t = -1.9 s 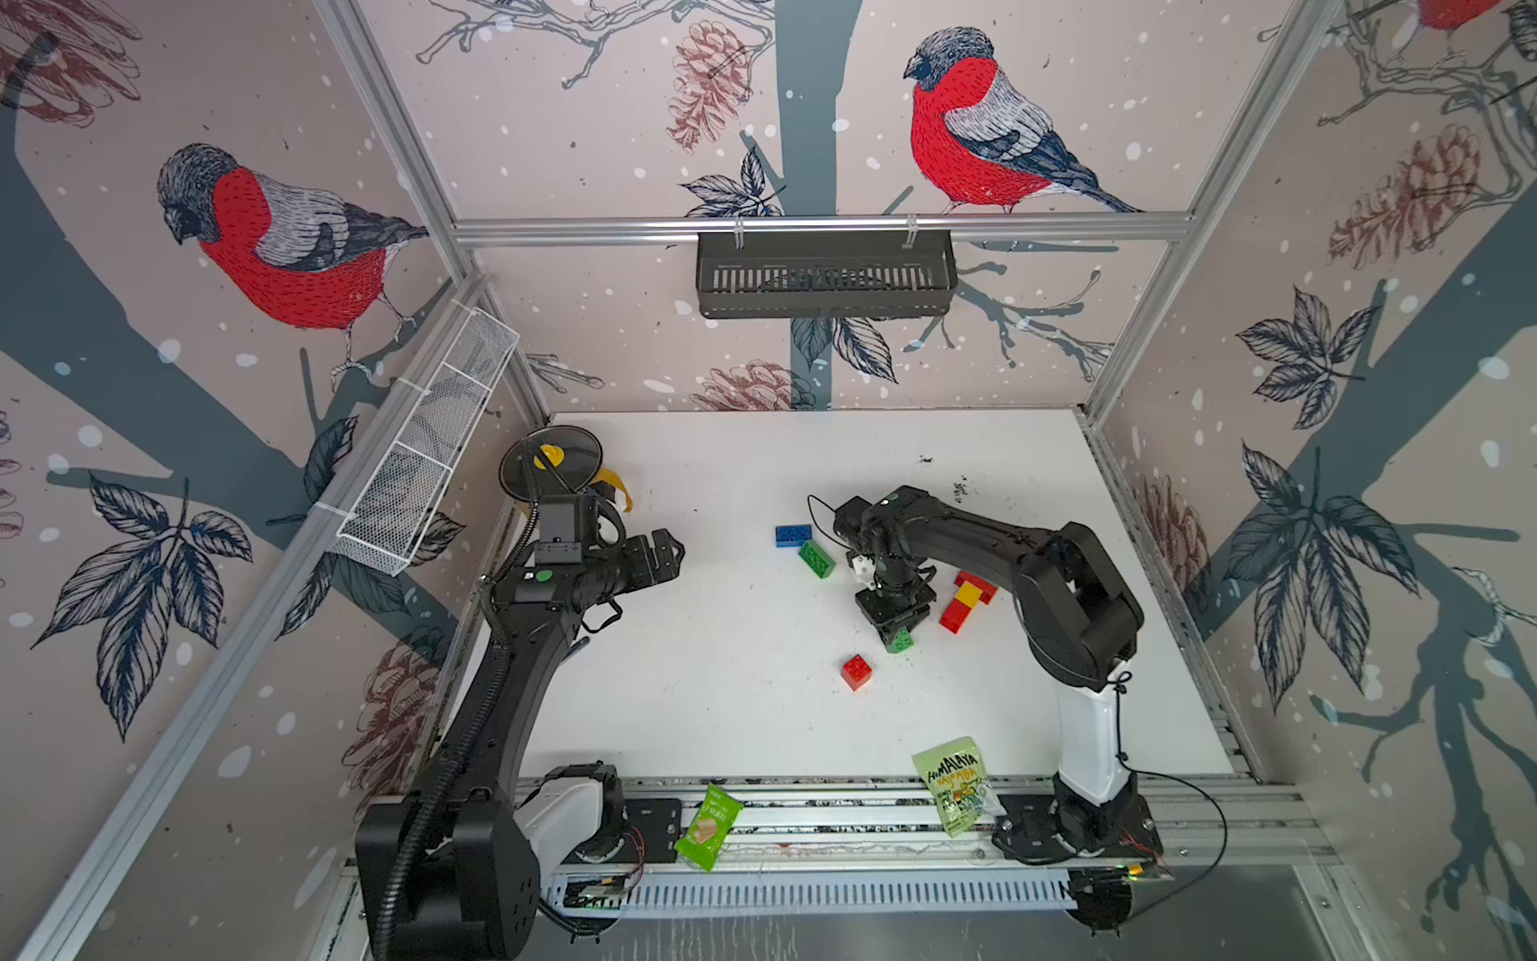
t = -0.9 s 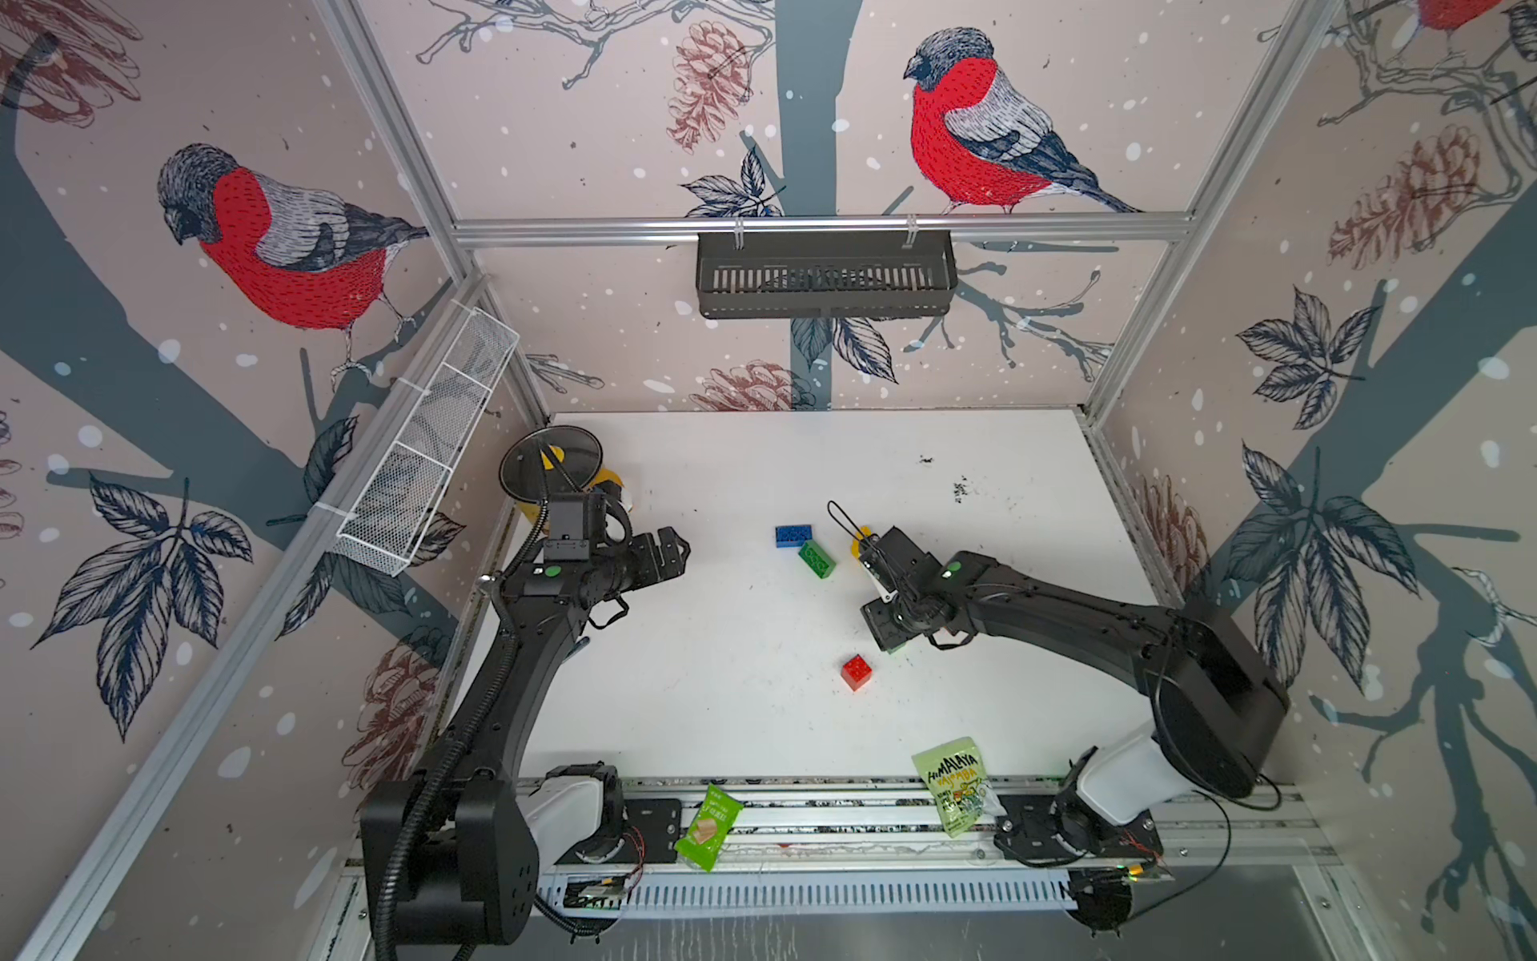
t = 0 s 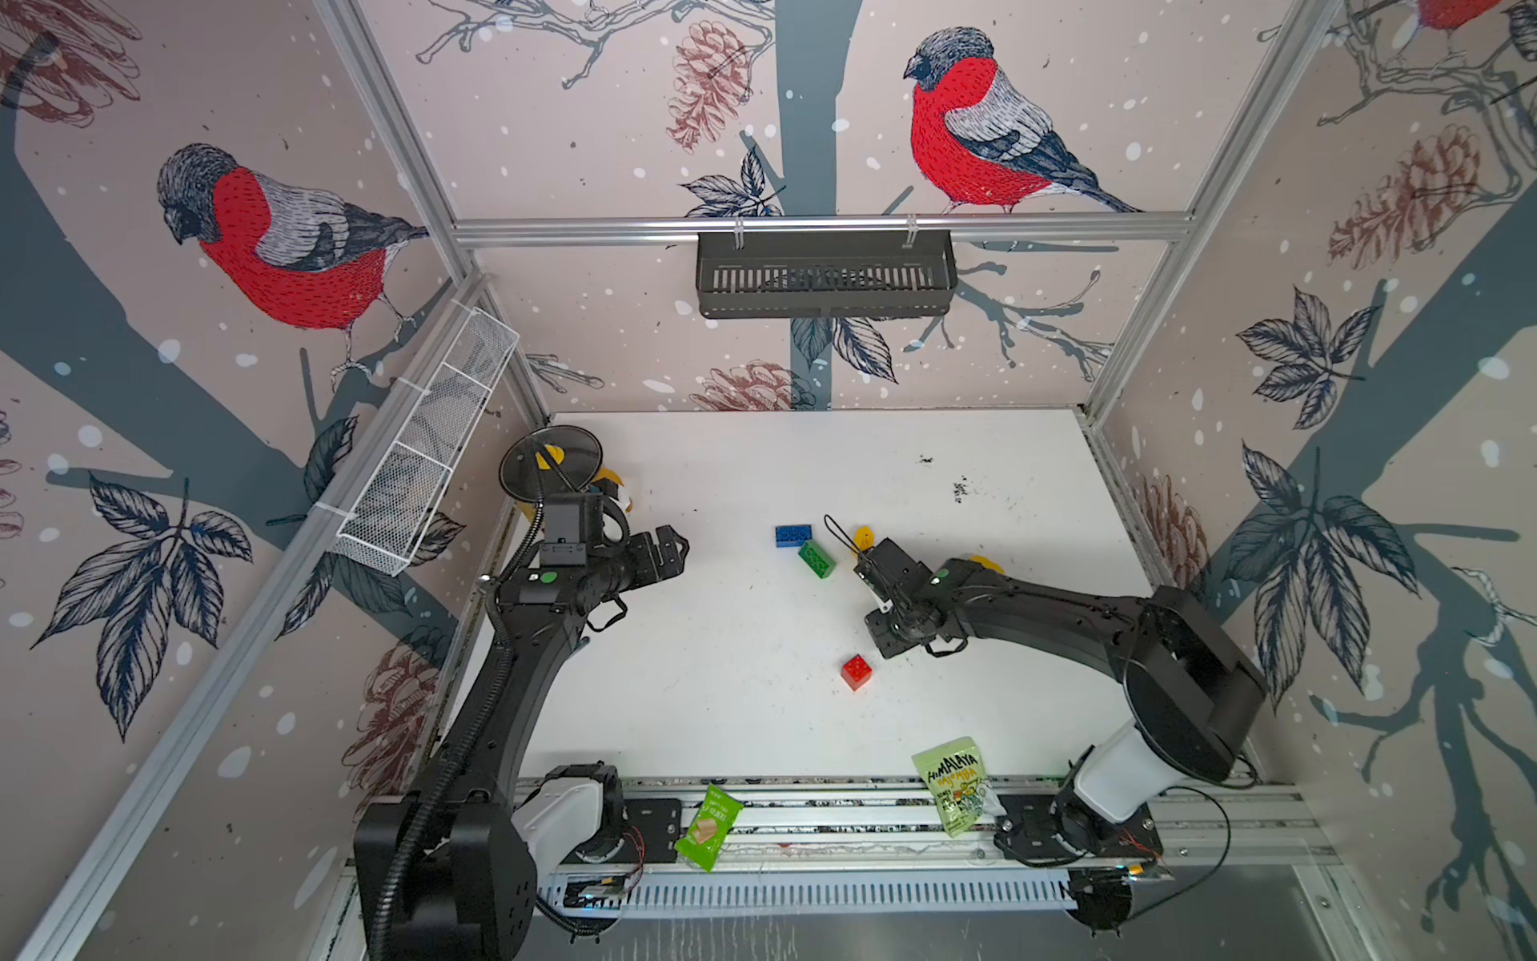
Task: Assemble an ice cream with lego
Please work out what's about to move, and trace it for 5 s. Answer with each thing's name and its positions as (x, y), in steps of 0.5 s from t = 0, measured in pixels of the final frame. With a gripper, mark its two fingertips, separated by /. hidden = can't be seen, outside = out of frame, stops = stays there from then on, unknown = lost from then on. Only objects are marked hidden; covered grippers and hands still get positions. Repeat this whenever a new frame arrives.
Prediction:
robot's right gripper: (881, 636)/(898, 627) (857, 623)/(874, 613) (847, 657)/(864, 646) (847, 664)/(863, 653) (840, 663)/(856, 652) (828, 651)/(845, 640) (832, 641)/(865, 623) (821, 553)/(851, 535) (807, 566)/(832, 547) stops

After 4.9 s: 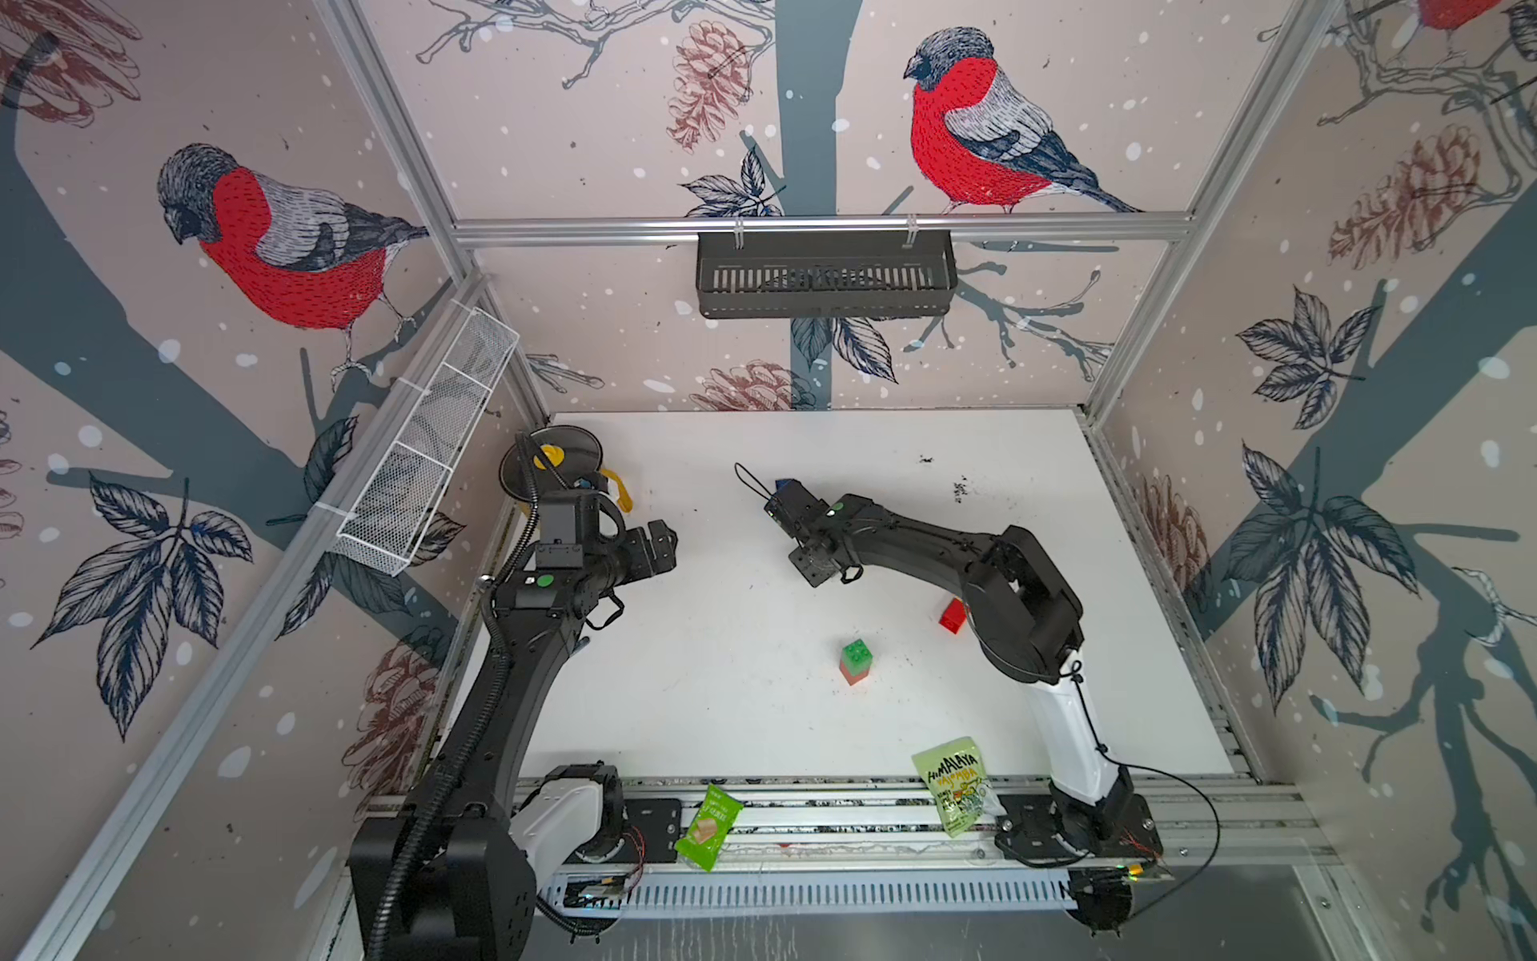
long green lego brick: hidden hidden hidden hidden (824, 514) (832, 491) (829, 493) (829, 493) (811, 506) (753, 556) (737, 601)
robot's left gripper: (619, 553)/(675, 537) (616, 553)/(672, 537) (622, 557)/(677, 540) (629, 555)/(682, 537) (716, 489)/(753, 497) (792, 461)/(804, 498) (818, 465)/(827, 494) (837, 482)/(839, 498) (834, 461)/(840, 471) (743, 566)/(761, 565) (719, 589)/(764, 587)
robot's right gripper: (816, 563)/(831, 550) (805, 552)/(835, 534) (802, 576)/(830, 556) (806, 581)/(819, 571) (822, 530)/(833, 523) (833, 509)/(837, 500) (826, 515)/(829, 504) (823, 518)/(825, 507) (841, 516)/(851, 496) (857, 521)/(888, 513) (832, 545)/(863, 534)

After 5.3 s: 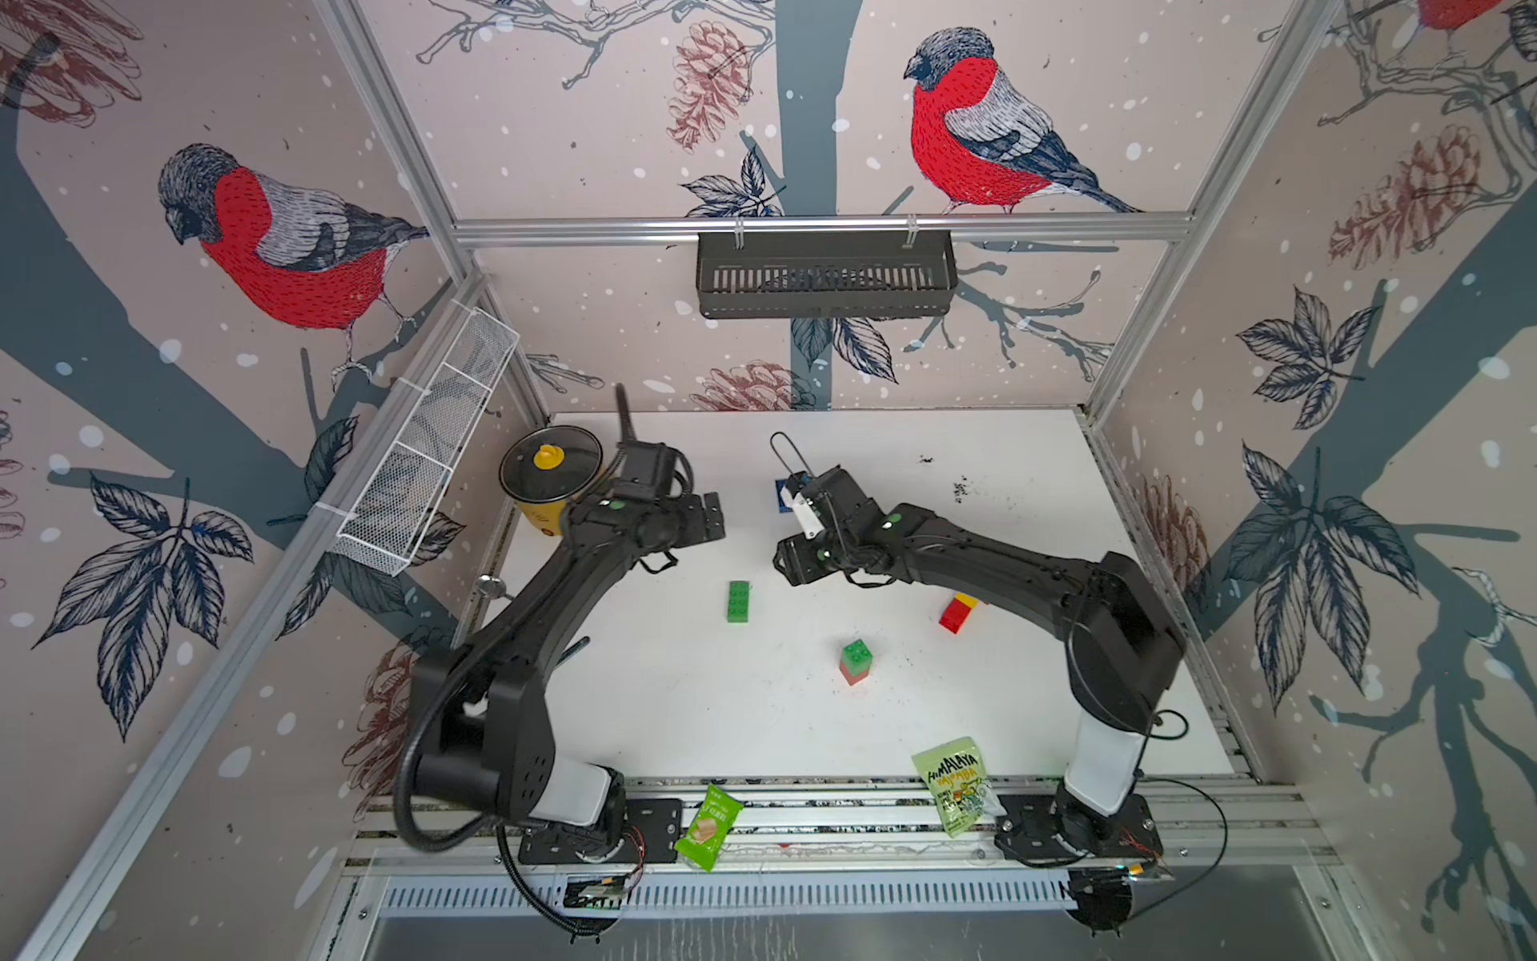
robot's left gripper: (668, 533)/(722, 521) (612, 535)/(669, 515) (589, 542)/(649, 522) (585, 544)/(645, 524) (582, 547)/(642, 526) (615, 553)/(669, 536) (640, 558)/(694, 545) stops
robot's right gripper: (775, 563)/(806, 551) (718, 606)/(751, 594) (712, 603)/(736, 594) (720, 606)/(744, 592) (727, 604)/(742, 595) (804, 566)/(821, 556) (849, 628)/(865, 618) (842, 647)/(859, 637) (847, 653)/(864, 644) (837, 652)/(864, 637) (838, 639)/(867, 623)

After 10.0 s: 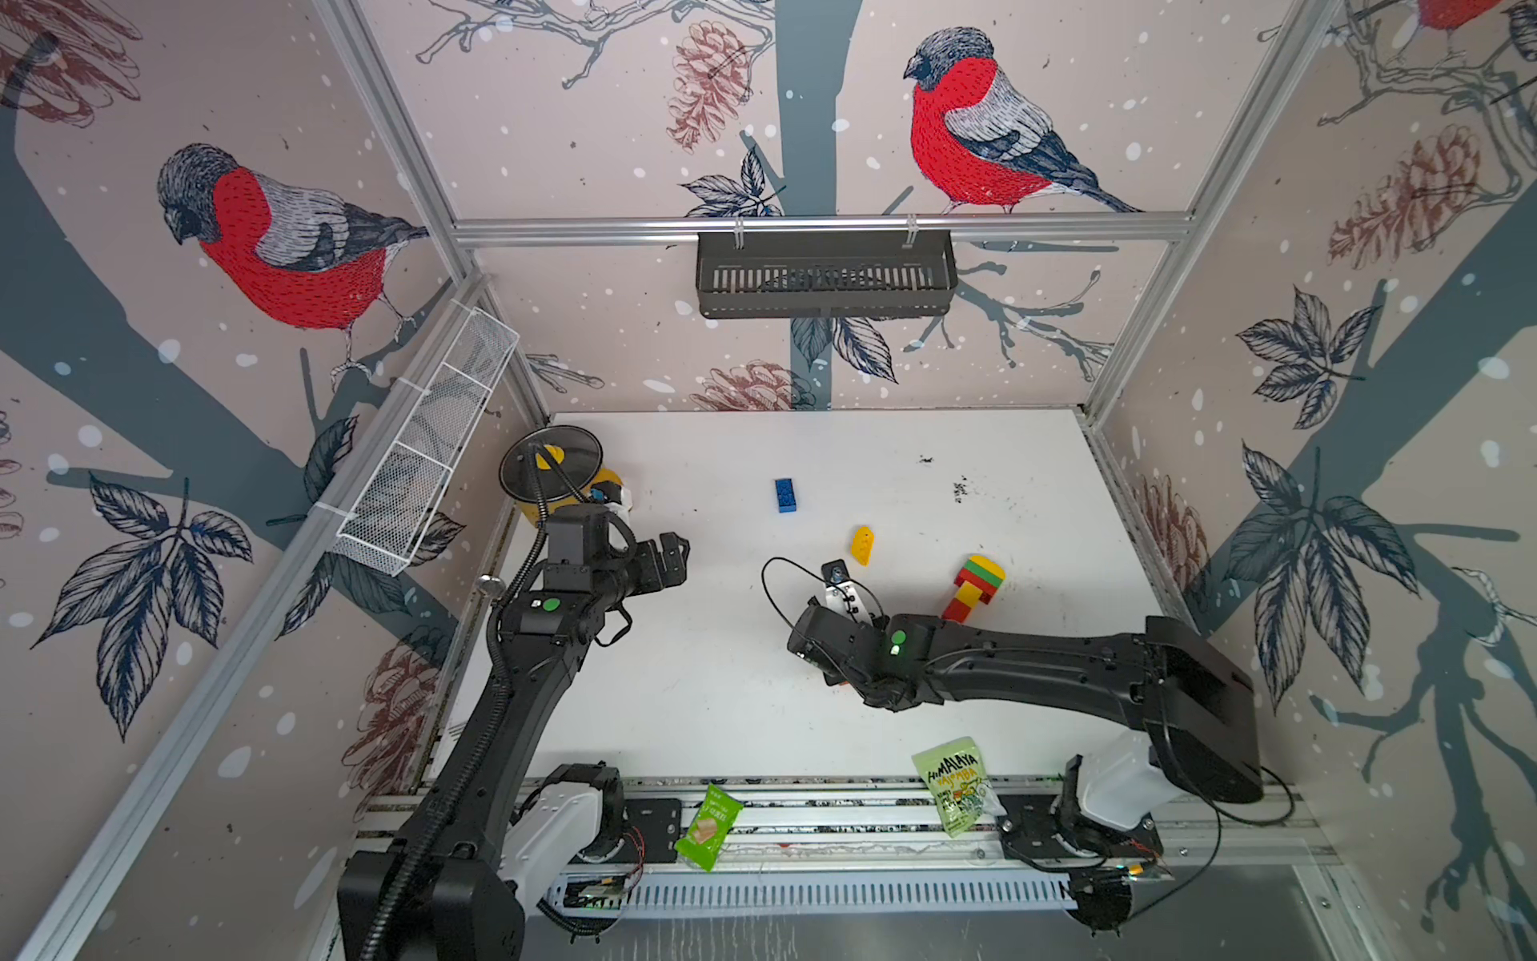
robot's left gripper: (631, 556)/(687, 545) (627, 556)/(684, 546) (627, 557)/(684, 546) (627, 557)/(684, 546) (627, 557)/(684, 546) (627, 557)/(684, 546) (629, 559)/(685, 548) (636, 554)/(691, 541) (741, 480)/(793, 477) (767, 494)/(810, 496) (771, 499)/(797, 501)
robot's right gripper: (837, 641)/(856, 635) (855, 659)/(875, 652) (847, 656)/(884, 644) (848, 665)/(880, 650) (855, 664)/(872, 655) (847, 621)/(865, 612) (839, 614)/(860, 602) (827, 588)/(863, 571) (944, 525)/(986, 527) stops

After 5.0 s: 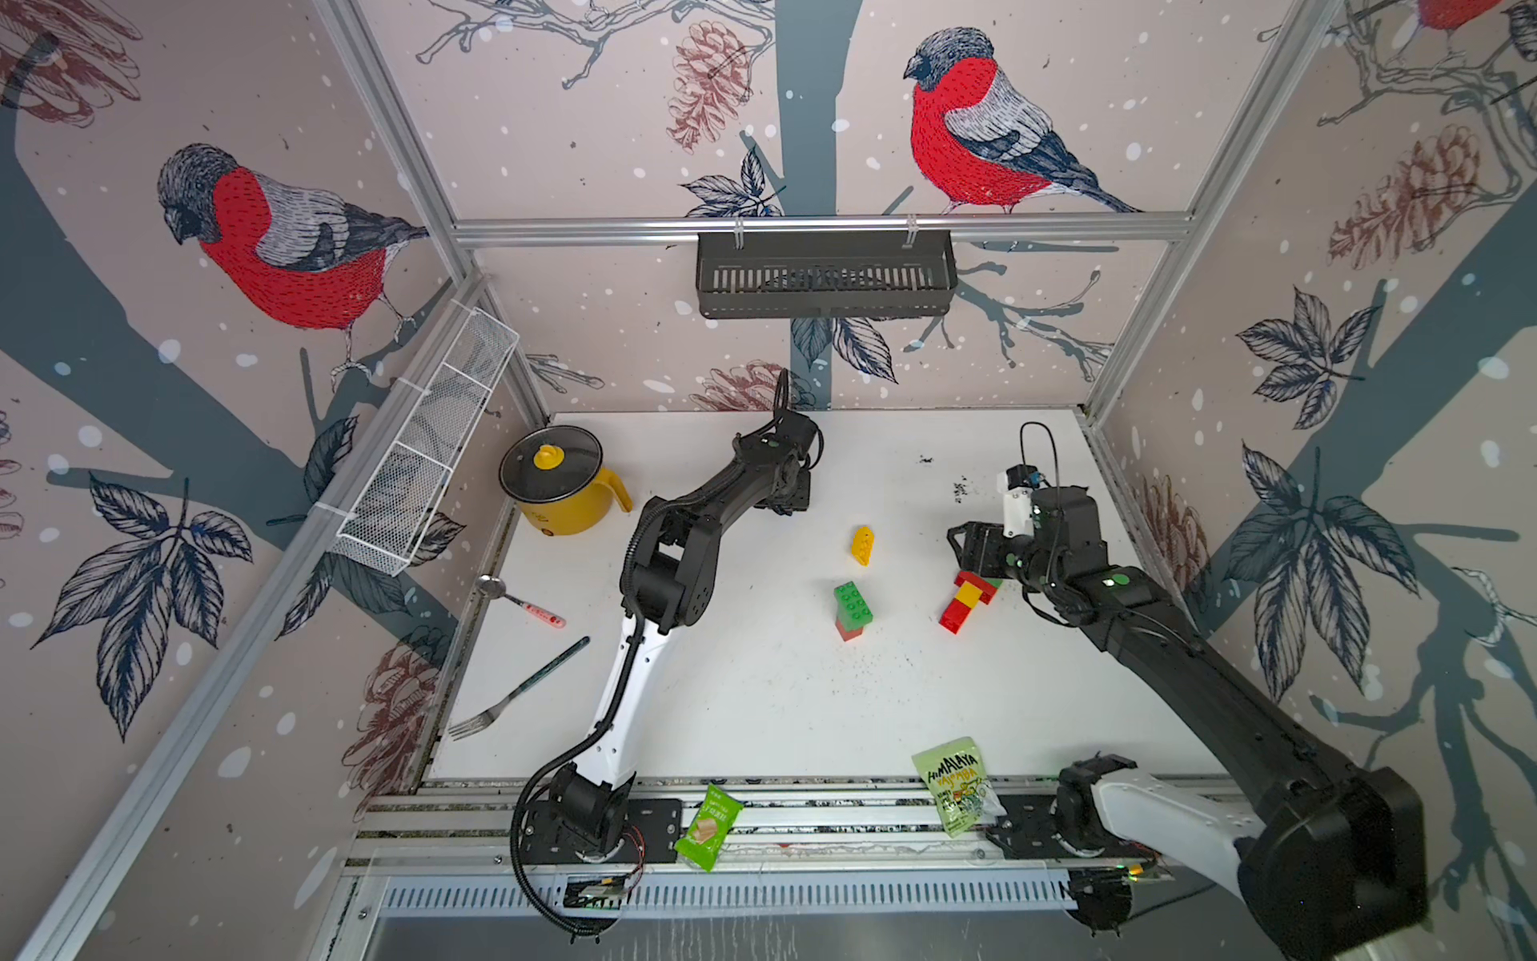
blue lego brick: hidden hidden (829, 471) (856, 476) (869, 477) (872, 476) (869, 476) (893, 442) (927, 488) (915, 537) (913, 542)
robot's left gripper: (771, 499)/(797, 501) (774, 513)/(790, 512) (825, 479)/(834, 480) (860, 479)/(863, 487) (869, 484)/(870, 494) (872, 479)/(873, 489) (872, 479)/(873, 491) (851, 458)/(862, 485) (721, 473)/(764, 472) (700, 489)/(748, 485) (696, 497)/(743, 492)
robot's right gripper: (950, 534)/(989, 537) (939, 532)/(975, 535) (907, 483)/(928, 474) (882, 486)/(888, 462) (868, 479)/(869, 456) (870, 477)/(870, 459) (872, 468)/(872, 455) (895, 430)/(901, 423) (909, 487)/(925, 486) (899, 533)/(915, 529) (894, 549)/(917, 544)

